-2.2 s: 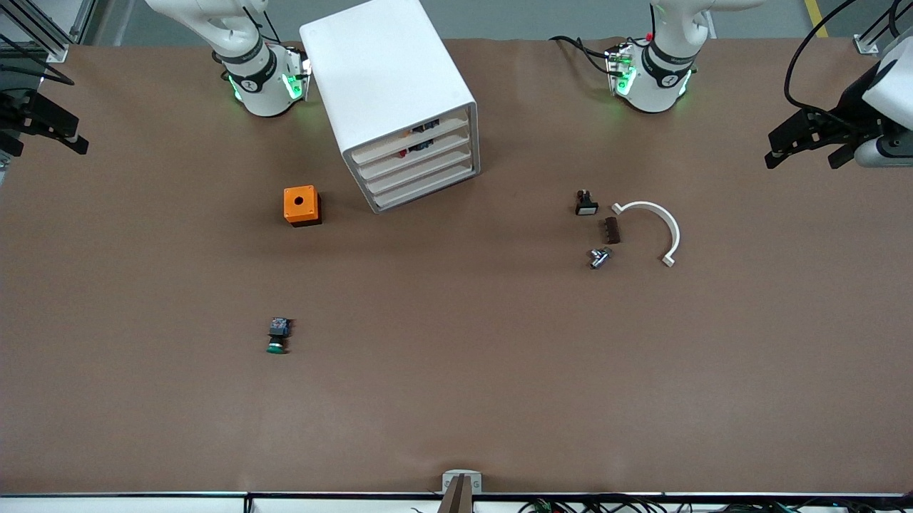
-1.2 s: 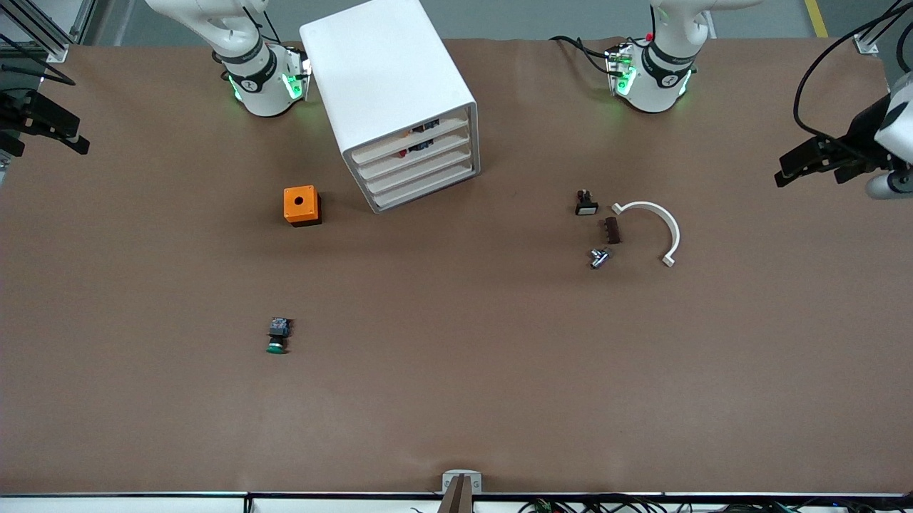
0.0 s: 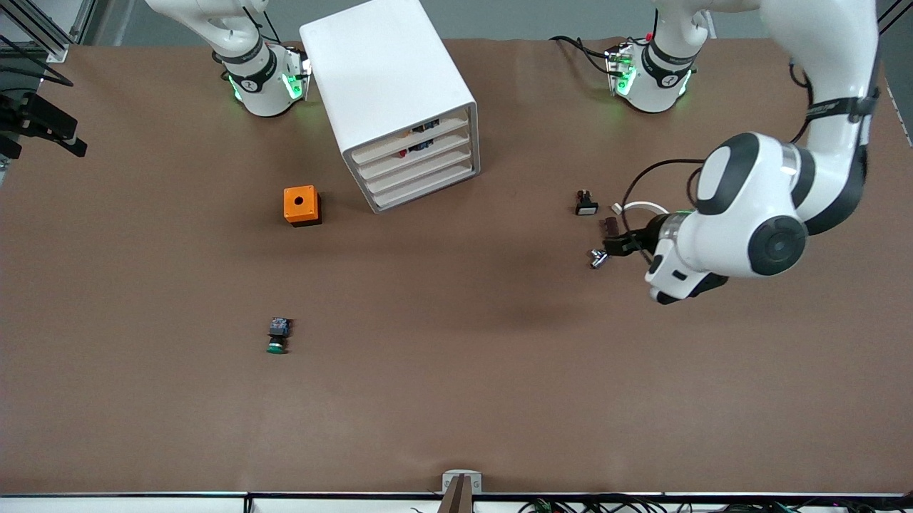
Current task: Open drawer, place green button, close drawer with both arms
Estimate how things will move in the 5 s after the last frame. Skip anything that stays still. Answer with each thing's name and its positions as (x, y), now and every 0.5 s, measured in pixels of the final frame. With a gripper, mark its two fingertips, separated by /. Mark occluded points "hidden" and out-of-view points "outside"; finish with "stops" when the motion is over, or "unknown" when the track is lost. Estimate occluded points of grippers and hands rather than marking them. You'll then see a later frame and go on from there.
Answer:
green push button: (278, 335) (278, 335) (278, 335) (278, 335) (278, 335) (278, 335) (278, 335) (278, 335) (278, 335) (275, 331) (310, 287)
white drawer: (404, 147) (404, 147) (404, 147) (404, 147) (404, 147) (404, 147) (404, 147) (404, 147) (404, 147) (408, 155) (420, 178)
robot's left gripper: (610, 241)/(652, 227) (525, 248)/(553, 215) (490, 244)/(501, 206) (477, 231)/(482, 197) (466, 217)/(466, 188) (455, 201)/(454, 178) (443, 182)/(442, 167) (438, 168)/(437, 157) (436, 158)/(436, 153) (443, 171)/(443, 168) (460, 199)/(460, 196)
robot's right gripper: (21, 153)/(82, 151) (22, 166)/(82, 166) (64, 238)/(115, 239) (135, 297)/(177, 302) (208, 322)/(246, 330) (243, 329)/(279, 338) (256, 324)/(291, 333) (264, 323)/(296, 330) (270, 328)/(290, 331) (271, 324)/(287, 327) (306, 272)/(321, 282)

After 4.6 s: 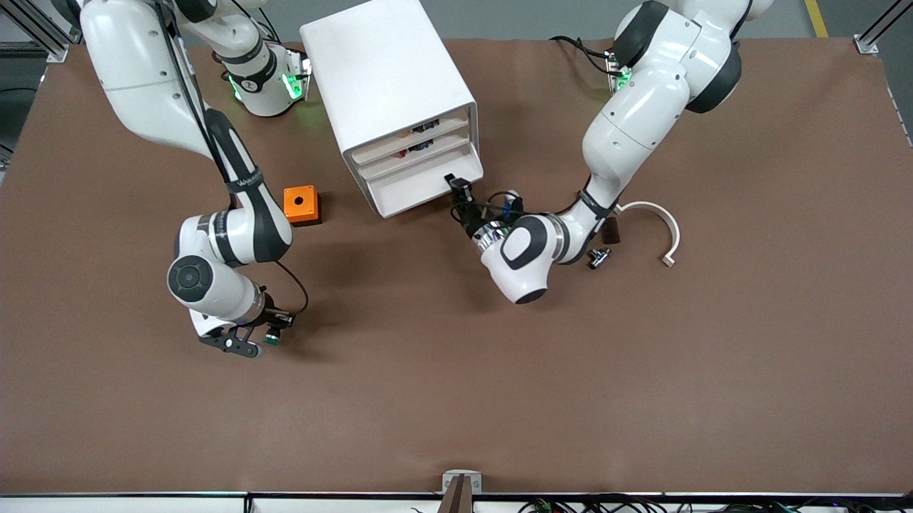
green push button: (274, 329) (322, 273) (386, 230) (408, 222) (428, 214) (436, 216) stops
white drawer: (409, 158) (424, 185) stops
robot's left gripper: (447, 179)/(447, 176) (463, 204)/(462, 200) (463, 211)/(463, 202) (464, 236)/(473, 207) (471, 251)/(487, 218) (488, 271)/(514, 241) (474, 300)/(504, 276) (455, 300)/(487, 281) (447, 282)/(478, 262) (447, 268)/(478, 248) (443, 243)/(475, 224)
robot's right gripper: (270, 317)/(286, 322) (325, 258)/(339, 269) (392, 216)/(403, 229) (425, 202)/(434, 216) (437, 202)/(445, 216) (439, 202)/(447, 218) (415, 202)/(437, 234) (311, 235)/(347, 262) (190, 237)/(238, 250) (109, 223)/(161, 224) (66, 221)/(122, 221)

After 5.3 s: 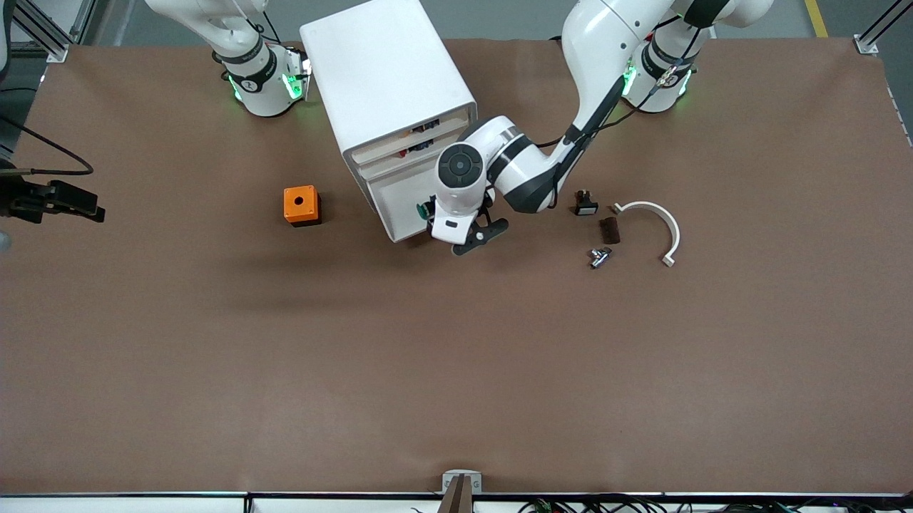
green push button: (434, 208) (427, 194) hidden hidden hidden hidden hidden (414, 167) stops
white drawer: (421, 181) (415, 168) (408, 155) (404, 147) stops
robot's left gripper: (442, 232)/(475, 213) (435, 217)/(467, 201) (421, 198)/(453, 183) (413, 185)/(445, 170) (412, 185)/(444, 169) (415, 200)/(447, 182) (446, 245)/(476, 220) (479, 276)/(507, 248) (521, 281)/(554, 255) (624, 262)/(667, 245) (669, 255)/(716, 246)
robot's right gripper: (43, 217)/(101, 216) (29, 216)/(89, 216) (29, 208)/(89, 208) (17, 176)/(78, 175) (21, 159)/(82, 156) (15, 155)/(77, 151) (15, 152)/(77, 149) (14, 150)/(77, 148) (18, 150)/(80, 148) stops

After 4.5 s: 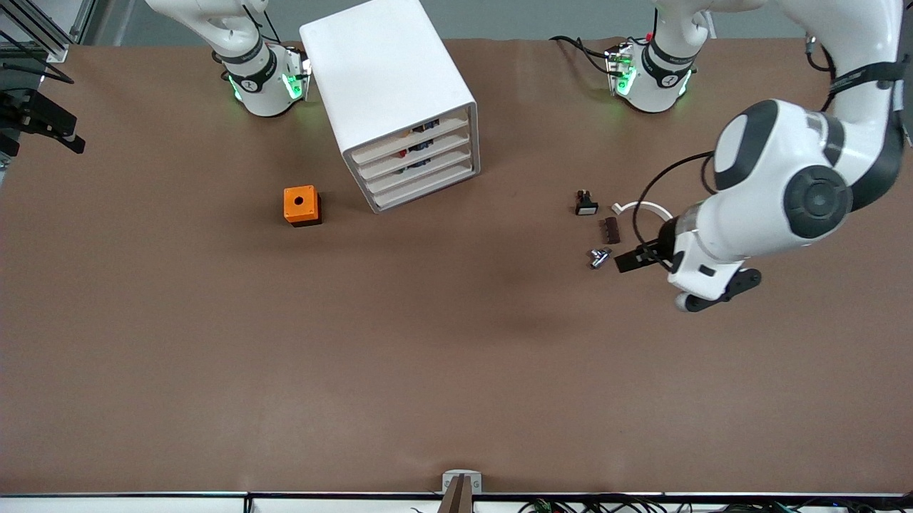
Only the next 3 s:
robot's left gripper: (621, 263)/(664, 245) (668, 256)/(715, 247) (705, 227)/(755, 222) (718, 203)/(769, 200) (755, 186)/(808, 182) (791, 177)/(850, 173) (800, 195)/(861, 190)

